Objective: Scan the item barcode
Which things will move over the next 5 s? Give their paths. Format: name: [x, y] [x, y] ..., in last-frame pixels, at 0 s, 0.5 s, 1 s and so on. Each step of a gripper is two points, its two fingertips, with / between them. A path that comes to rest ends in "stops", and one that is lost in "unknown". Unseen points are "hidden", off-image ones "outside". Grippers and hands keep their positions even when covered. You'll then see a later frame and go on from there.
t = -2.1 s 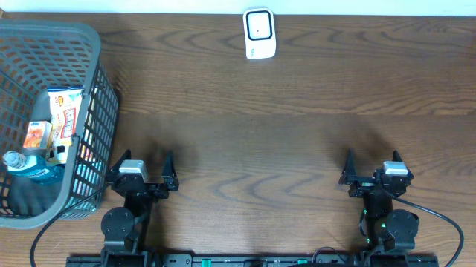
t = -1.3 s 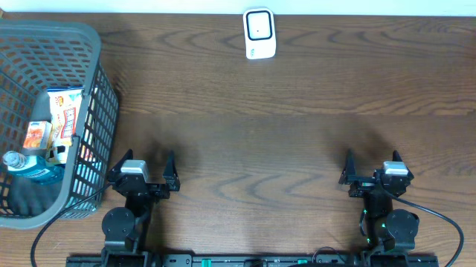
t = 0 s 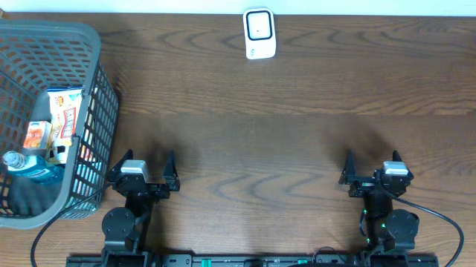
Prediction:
blue mouthwash bottle: [36, 168] [36, 168] [36, 168] [36, 168] [36, 168] [36, 168] [36, 168] [36, 168] [36, 168] [36, 168] [27, 147]
robot's left gripper: [133, 150]/[172, 153] [133, 150]/[172, 153] [144, 144]/[183, 155] [141, 118]/[180, 127] [127, 114]/[171, 118] [54, 95]/[100, 68] [4, 165]/[14, 118] [13, 178]/[20, 137] [21, 180]/[31, 142] [28, 171]/[33, 156] [24, 165]/[28, 152]

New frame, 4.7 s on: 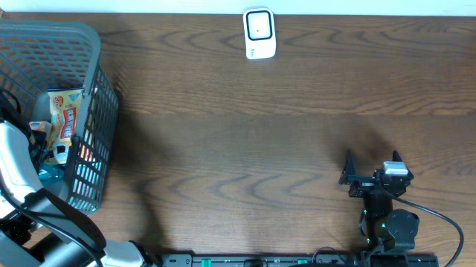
blue mouthwash bottle: [36, 168] [22, 137] [59, 100] [148, 84] [219, 96] hidden hidden [280, 132] stops
robot's left gripper: [28, 169]/[32, 157] [10, 150]/[14, 135] [18, 106]/[22, 91] [141, 86]/[150, 78] [233, 102]/[245, 101] [269, 118]/[277, 129] [276, 114]/[280, 126] [281, 124]/[285, 138] [281, 126]/[285, 140] [273, 115]/[282, 141] [250, 83]/[272, 121]

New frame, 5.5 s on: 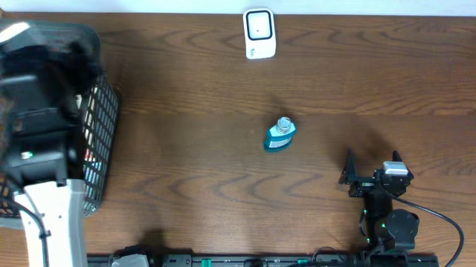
yellow snack bag: [66, 128] [66, 128] [66, 128] [52, 113] [37, 99] [94, 85] [185, 96] [231, 117] [244, 129] [247, 133] [247, 133]
robot's left gripper: [27, 72]/[69, 44] [16, 130]/[37, 94] [63, 123]/[95, 108] [74, 117]/[78, 116] [40, 88]/[41, 87] [73, 61]/[74, 60] [208, 87]/[209, 87] [241, 116]/[243, 116] [249, 113]/[254, 114] [236, 110]/[255, 113] [53, 55]/[100, 34]

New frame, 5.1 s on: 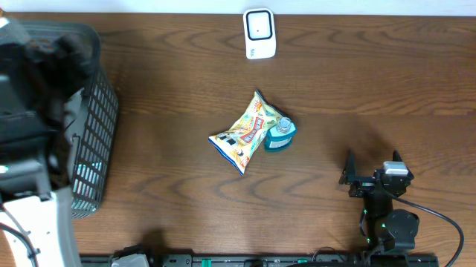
teal wipes packet: hidden hidden hidden hidden hidden [28, 139] [76, 92] [184, 109] [206, 125] [207, 132] [210, 131]
robot's left gripper: [22, 79]/[61, 47] [38, 156]/[54, 119] [70, 179]/[86, 149] [76, 182]/[86, 161] [80, 178]/[81, 176] [14, 122]/[15, 120] [70, 78]/[71, 75] [189, 89]/[192, 88] [215, 110]/[217, 110] [215, 118]/[217, 118] [218, 117]/[220, 116]

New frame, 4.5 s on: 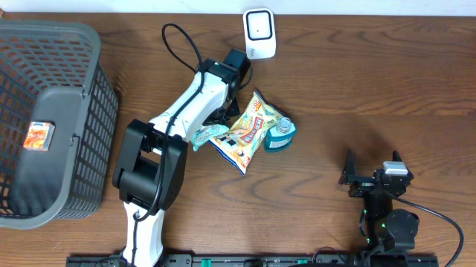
robot's left gripper: [215, 118]/[217, 118] [218, 117]/[220, 116] [213, 110]/[237, 99] [186, 82]/[226, 67] [78, 73]/[120, 45] outside/[0, 71] [11, 151]/[20, 120] [22, 163]/[30, 135] [24, 156]/[33, 129] [36, 148]/[39, 139] [41, 147]/[42, 145]

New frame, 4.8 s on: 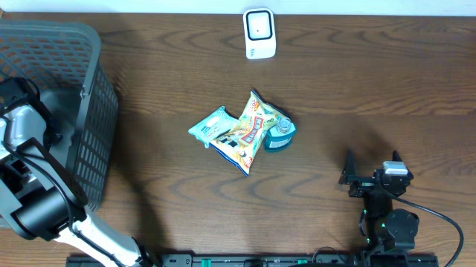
small orange tissue pack: hidden hidden [13, 88] [83, 74] [201, 69] [286, 100] [313, 122] [309, 133] stops
robot's left gripper: [38, 145]/[38, 144] [58, 141]/[59, 140] [17, 116]/[17, 114] [51, 86]/[52, 85] [192, 73]/[193, 73] [282, 96]/[283, 97] [321, 102]/[322, 102] [322, 106]/[323, 107] [323, 89]/[324, 90] [218, 28]/[239, 34] outside/[148, 4]

